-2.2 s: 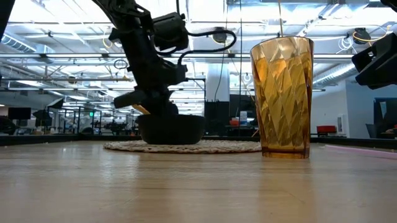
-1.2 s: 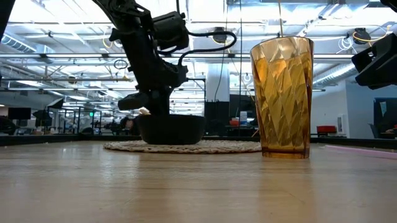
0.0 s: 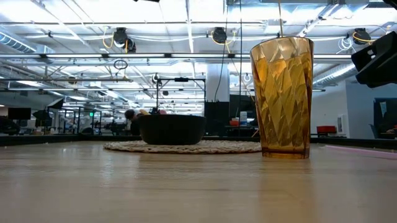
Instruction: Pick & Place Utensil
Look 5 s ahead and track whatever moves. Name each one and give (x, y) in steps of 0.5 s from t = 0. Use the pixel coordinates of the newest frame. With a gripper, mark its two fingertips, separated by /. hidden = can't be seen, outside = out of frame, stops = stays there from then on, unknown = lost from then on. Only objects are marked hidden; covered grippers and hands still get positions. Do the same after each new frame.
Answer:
amber plastic tumbler: (283, 97) (283, 97) (283, 97) (283, 97) (283, 97) (284, 97) (284, 97) (288, 97) (286, 96) (282, 84) (266, 72)
robot's left gripper: (160, 0)/outside outside (126, 16)/(125, 15) (128, 30)/(127, 29) (132, 34)/(132, 33) stops
robot's right gripper: (377, 74)/(362, 79) (390, 48)/(369, 55) (390, 17)/(368, 25) outside/(335, 5) (306, 3)/(295, 9) (297, 35)/(286, 41) (296, 50)/(286, 56) (293, 52)/(290, 54) (293, 50)/(292, 51) (293, 48)/(293, 48) (276, 24)/(275, 24)

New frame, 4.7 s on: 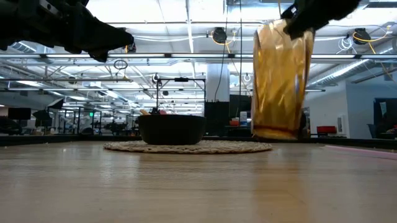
amber plastic tumbler: (281, 79) (257, 68) (240, 85) (237, 99) (236, 108) stops
robot's right gripper: (291, 33)/(290, 33) (264, 32)/(264, 32) (244, 54)/(244, 54) (237, 71)/(237, 71) (235, 77)/(235, 77) (236, 79)/(236, 79) (235, 78)/(234, 79) (233, 70)/(231, 72) (230, 38)/(227, 42) (262, 22)/(257, 29) (309, 62)/(305, 70)

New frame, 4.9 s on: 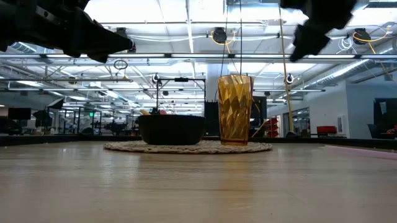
pink straw: (363, 152) (363, 152) (363, 152) (363, 152) (363, 152) (363, 152) (363, 152) (362, 144) (358, 118) (351, 79) (313, 56)
robot's right gripper: (297, 51)/(293, 59) (338, 103)/(340, 108) (344, 127)/(349, 130) (348, 137)/(353, 140) (346, 148)/(352, 149) (351, 149)/(354, 149) (353, 149)/(353, 149) (347, 143)/(347, 143) (327, 116)/(327, 116) (295, 53)/(295, 53) (272, 14)/(272, 14)

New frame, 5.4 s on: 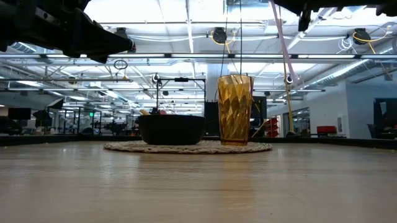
pink straw: (282, 39) (272, 15) (253, 30) (234, 46) (239, 56) (245, 66) (243, 79) (242, 86) (245, 86) (248, 86) (249, 86)
robot's left gripper: (131, 43)/(130, 42) (131, 43)/(130, 42) (131, 43)/(130, 42) (131, 44)/(129, 43) (131, 44)/(129, 43) (131, 44)/(130, 43) (131, 44)/(130, 43) (131, 44)/(130, 43) (131, 44)/(130, 43) (134, 22)/(133, 21) (156, 6)/(155, 5)
robot's right gripper: outside outside outside (232, 8)/(232, 8) (234, 23)/(234, 23) (245, 35)/(245, 35) (245, 34)/(245, 34) (244, 32)/(245, 36) outside/(256, 5) outside outside/(291, 4)

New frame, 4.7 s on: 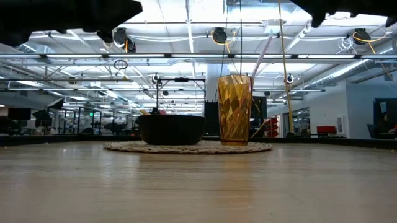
robot's left gripper: (139, 7)/(138, 5) (157, 18)/(157, 17) (123, 39)/(122, 38) (121, 53)/(121, 52) (114, 52)/(114, 51) (110, 53)/(109, 52) (109, 56)/(108, 56) (103, 62)/(102, 61) (92, 59)/(91, 58) (96, 61)/(95, 61) (96, 62)/(95, 61)
robot's right gripper: outside (301, 8)/(294, 14) (302, 43)/(296, 48) (310, 56)/(302, 60) (313, 53)/(306, 56) (317, 49)/(311, 52) (318, 51)/(311, 54) (318, 55)/(312, 58) (319, 57)/(312, 61) (318, 56)/(312, 60) (317, 46)/(311, 50)

